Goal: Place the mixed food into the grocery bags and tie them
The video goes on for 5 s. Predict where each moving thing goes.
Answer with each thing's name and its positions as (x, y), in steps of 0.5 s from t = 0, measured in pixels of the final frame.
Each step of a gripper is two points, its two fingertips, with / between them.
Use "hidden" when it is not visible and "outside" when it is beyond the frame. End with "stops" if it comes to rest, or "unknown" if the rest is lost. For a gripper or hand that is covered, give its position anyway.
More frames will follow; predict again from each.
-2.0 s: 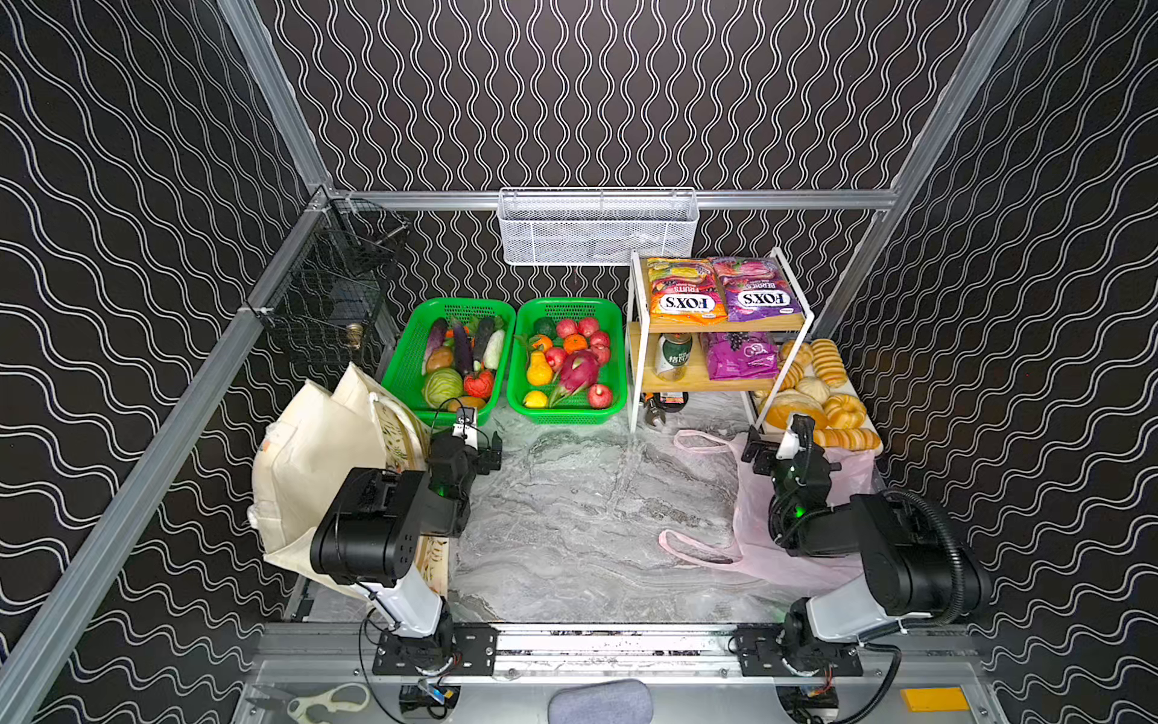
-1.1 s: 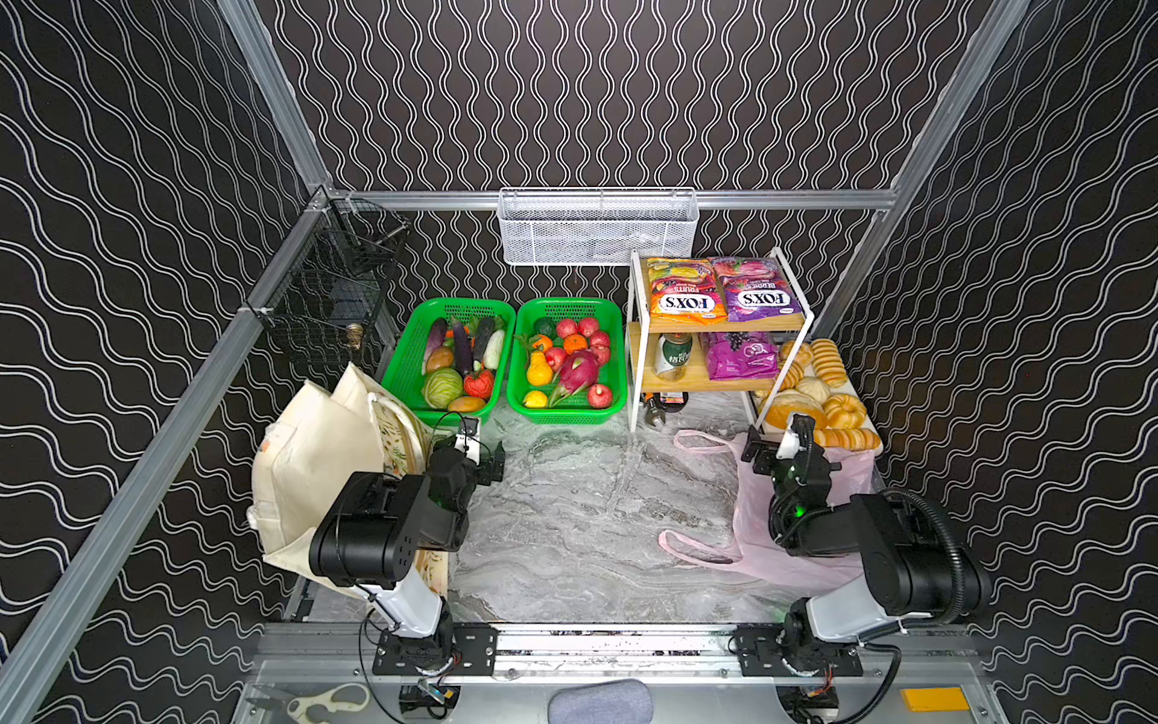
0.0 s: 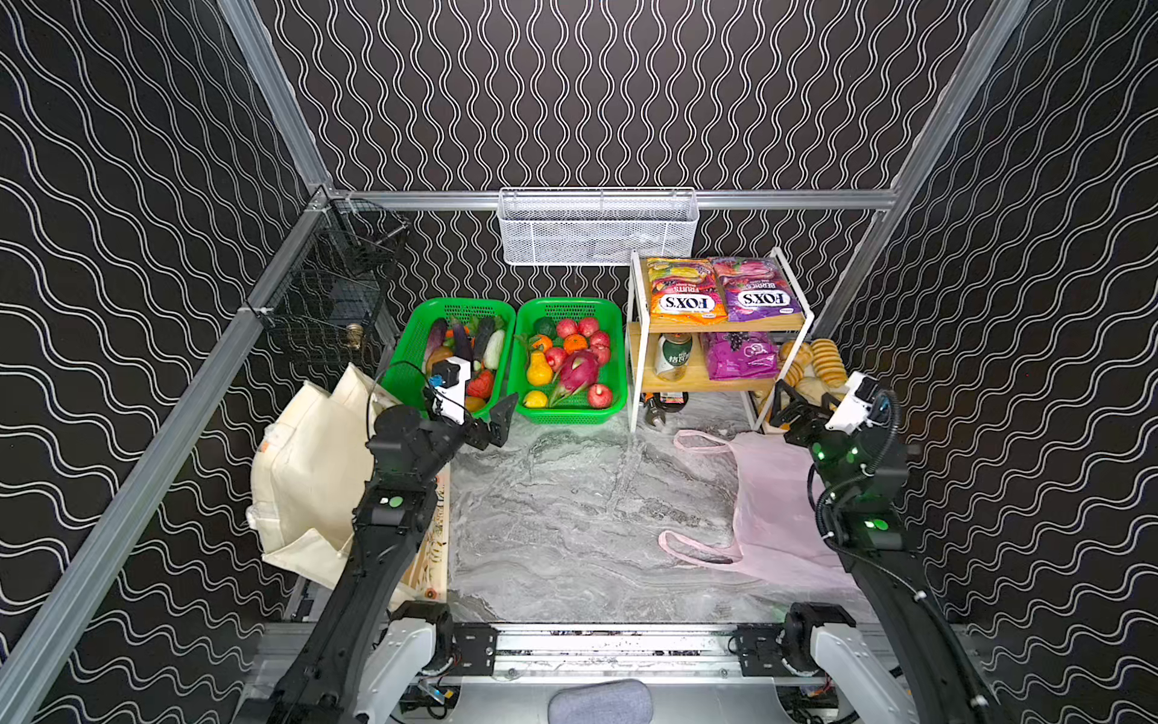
cream tote bag: (349, 481) (351, 485) (353, 489) (425, 502) (495, 500) (564, 488) (587, 483) (587, 481) (573, 478) stops
left gripper: (489, 402)/(516, 396) (447, 395)/(466, 395) (405, 389)/(416, 393) (467, 416)/(474, 423) (536, 418)/(541, 426) (609, 403)/(613, 411) (555, 399)/(557, 424) (523, 428)/(525, 438) (508, 418)/(509, 428) (506, 418)/(504, 439) (502, 419)/(499, 448)
right gripper: (780, 382)/(774, 414) (754, 397)/(762, 430) (727, 413)/(749, 445) (723, 414)/(747, 447) (709, 415)/(734, 445) (689, 416)/(715, 443) (642, 423)/(661, 441) (634, 426)/(636, 433) (625, 415)/(629, 421) (663, 409)/(678, 417) (669, 392)/(697, 395)

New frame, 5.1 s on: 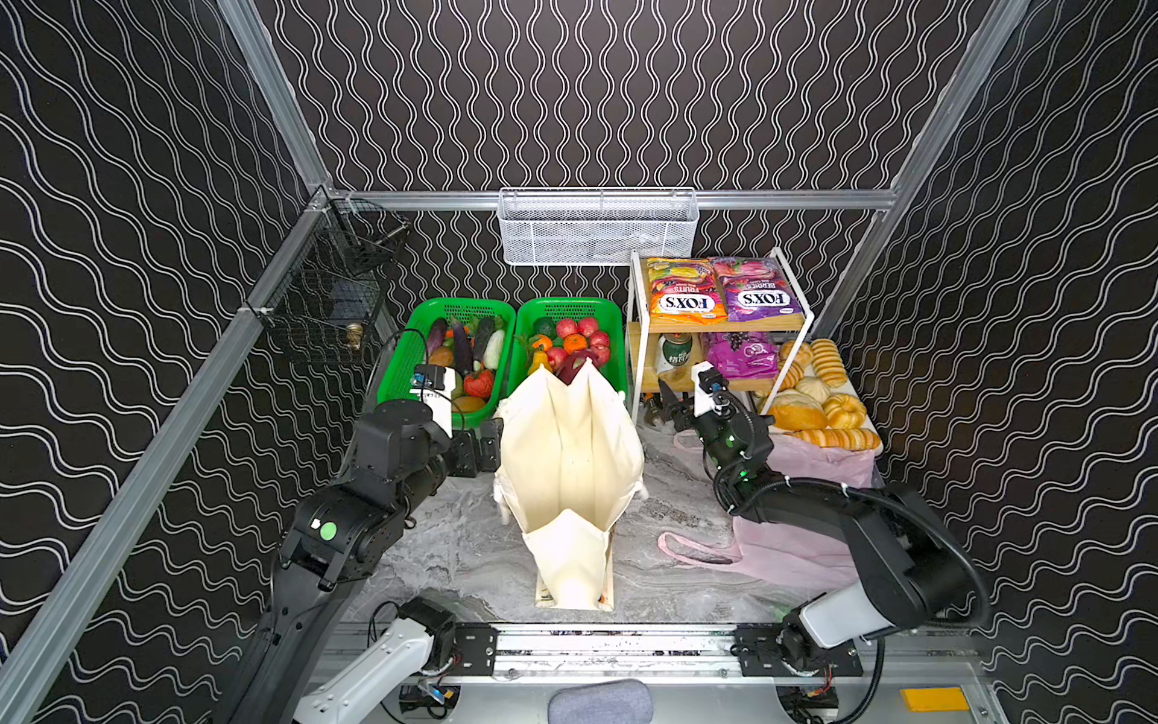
green drink can: (673, 355) (673, 355) (671, 356) (676, 368) (685, 384) (673, 397) (646, 410) (637, 419) (637, 428) (630, 430) (612, 434)
left gripper: (501, 420)/(498, 449) (497, 422)/(493, 453) (496, 424)/(492, 454) (505, 423)/(496, 453) (543, 412)/(524, 440) (600, 411)/(573, 437) (658, 419)/(626, 448) (655, 427)/(623, 451) (652, 437)/(621, 449) (646, 441)/(614, 451) (616, 438)/(584, 449)
right gripper: (660, 386)/(691, 386) (655, 375)/(688, 372) (653, 371)/(687, 366) (658, 382)/(691, 380) (666, 405)/(700, 397) (659, 428)/(690, 410) (642, 451)/(667, 423) (634, 456)/(657, 430) (632, 463)/(652, 434) (634, 468)/(655, 430) (633, 463)/(658, 424)

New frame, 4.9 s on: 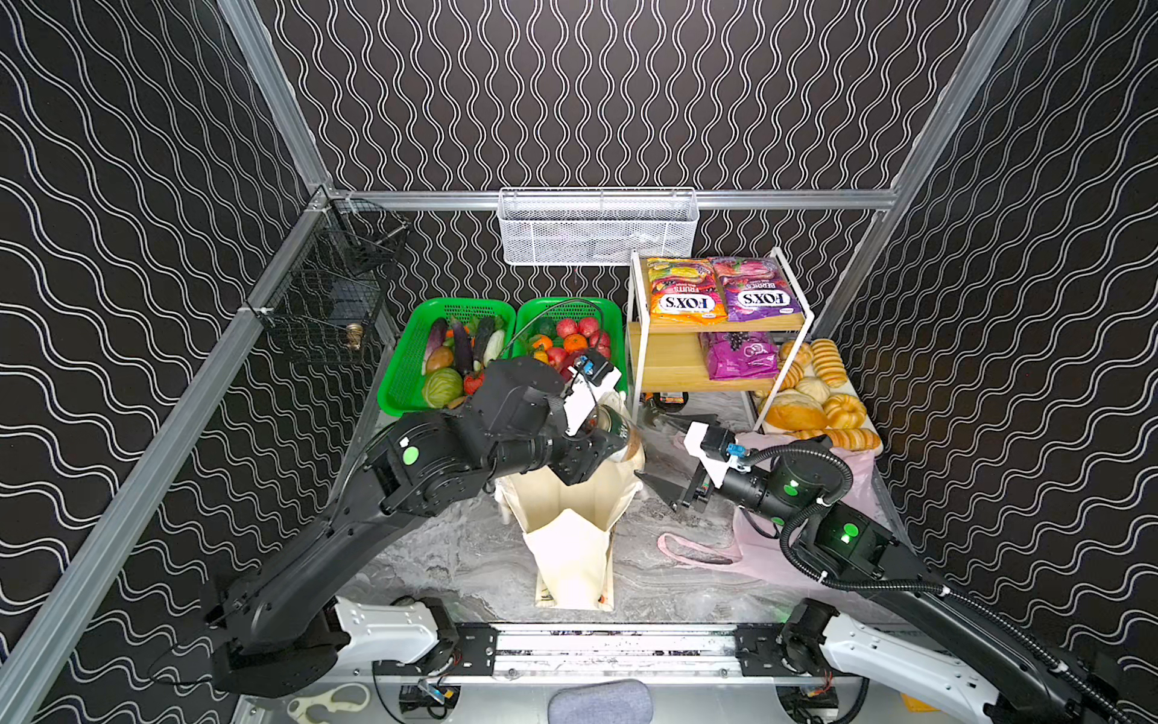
left gripper: (626, 440)/(593, 451) (575, 431)/(548, 442) (580, 437)/(551, 445) (586, 447)/(557, 451) (588, 449)/(559, 451) (588, 451)/(559, 453) (588, 452)/(559, 453) (588, 452)/(559, 453) (594, 453)/(555, 451) (600, 450)/(552, 448) (598, 437)/(557, 443)
right gripper: (637, 474)/(664, 418) (617, 418)/(633, 445) (617, 426)/(620, 433) (617, 431)/(619, 436) (617, 431)/(619, 436) (619, 431)/(621, 438) (617, 430)/(620, 437) (615, 429)/(619, 436) (619, 428)/(630, 448) (629, 424)/(643, 454) (666, 411)/(682, 442)

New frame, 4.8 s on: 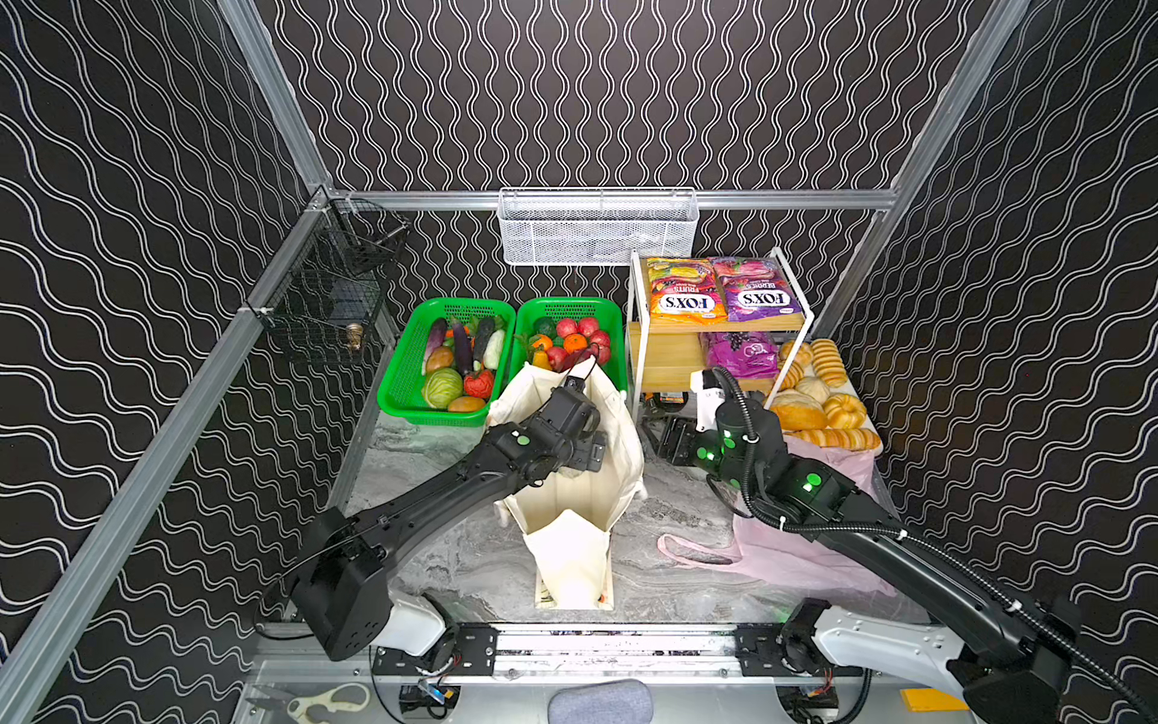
magenta snack pouch: (740, 353) (740, 353) (740, 353) (737, 357) (734, 361) (729, 364) (733, 367) (739, 375) (733, 390) (682, 394) (630, 401)
left gripper: (603, 445)/(552, 443) (590, 421)/(567, 442) (559, 414)/(543, 446) (551, 416)/(536, 448) (548, 418)/(534, 450) (550, 420)/(534, 451) (547, 419)/(532, 451) (560, 415)/(544, 446) (592, 405)/(575, 434) (553, 405)/(545, 434) (515, 406)/(517, 434)
right gripper: (644, 420)/(660, 453) (709, 394)/(726, 421) (739, 369)/(749, 388) (738, 373)/(747, 389) (736, 383)/(744, 394) (740, 382)/(747, 391) (742, 383)/(749, 391) (748, 388)/(754, 395) (745, 398)/(750, 405) (696, 396)/(699, 402) (646, 397)/(648, 403)

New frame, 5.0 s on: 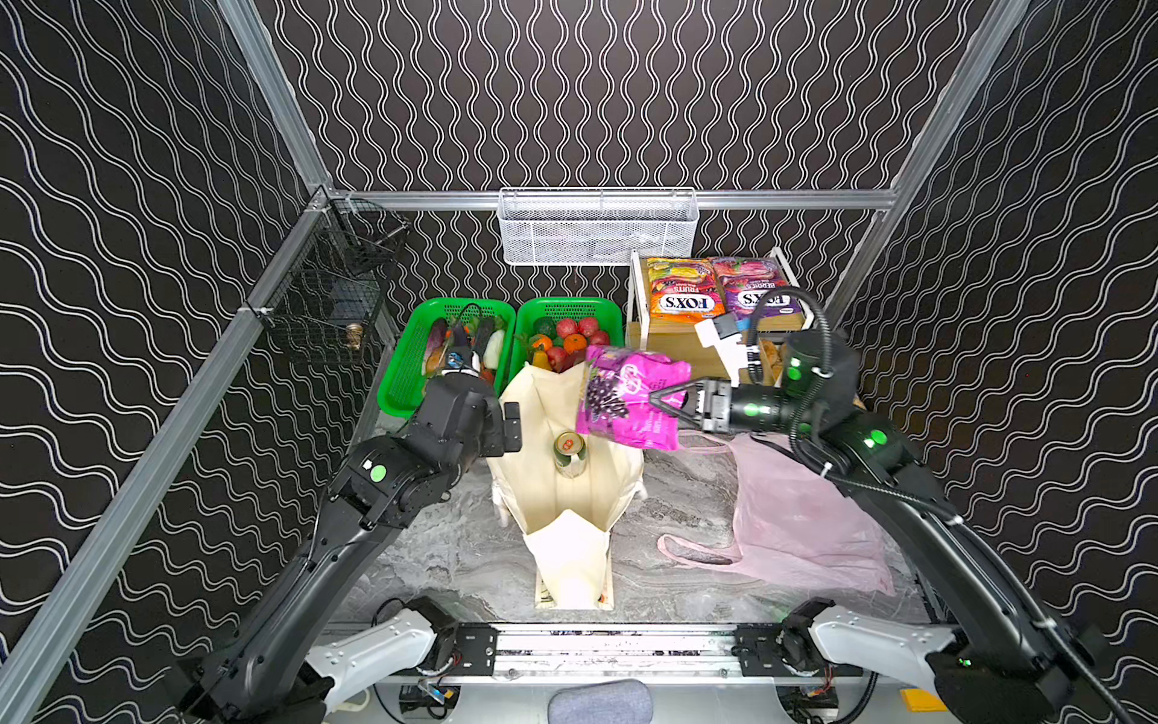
magenta snack pouch: (633, 398) (590, 441) (575, 472) (575, 487) stops
left gripper: (516, 405)/(518, 434) (504, 415)/(506, 427) (498, 421)/(500, 427) (497, 422)/(499, 427) (496, 422)/(498, 427) (494, 422)/(496, 427) (489, 419)/(490, 428) (486, 411)/(489, 430) (472, 403)/(483, 437) (467, 406)/(478, 443) (472, 414)/(478, 450)
right gripper: (650, 395)/(651, 400) (602, 433)/(604, 439) (583, 463)/(587, 469) (570, 470)/(584, 475) (570, 460)/(590, 466) (617, 420)/(620, 426) (628, 408)/(633, 419) (652, 361)/(668, 388) (703, 293)/(721, 320) (701, 273)/(718, 299) (697, 277)/(708, 295)

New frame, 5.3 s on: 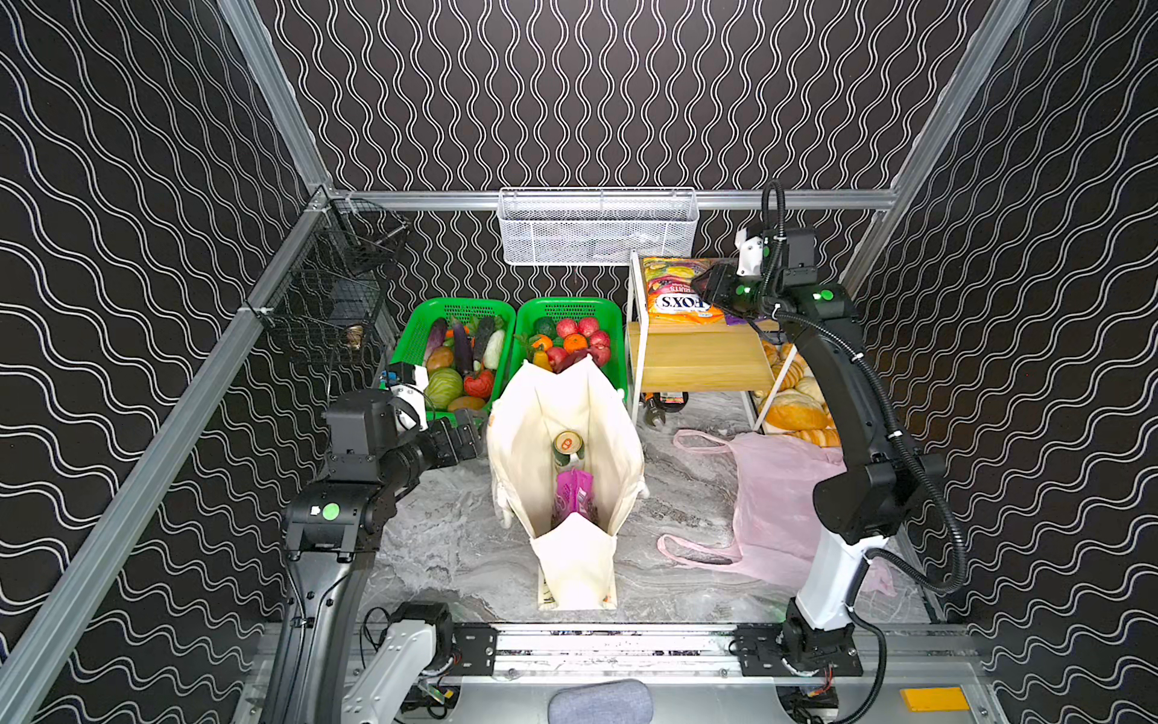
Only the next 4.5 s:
orange Fox's candy bag: (682, 290) (692, 291) (703, 292) (690, 324) (609, 404) (567, 468) (551, 492) (541, 507) (541, 508) (528, 514)
left gripper: (474, 416)/(480, 451) (480, 414)/(484, 449) (486, 413)/(489, 447) (497, 424)/(495, 445) (500, 442)/(500, 449) (497, 443)/(497, 449) (496, 441)/(496, 448) (497, 440)/(497, 447) (495, 440)/(495, 447) (478, 442)/(478, 449)
right gripper: (693, 281)/(698, 290) (707, 280)/(711, 288) (721, 280)/(725, 287) (709, 308)/(712, 315) (625, 380)/(627, 386) (576, 439)/(581, 448) (572, 450)/(588, 467) (607, 438)/(627, 462) (626, 428)/(635, 443) (605, 441)/(608, 447)

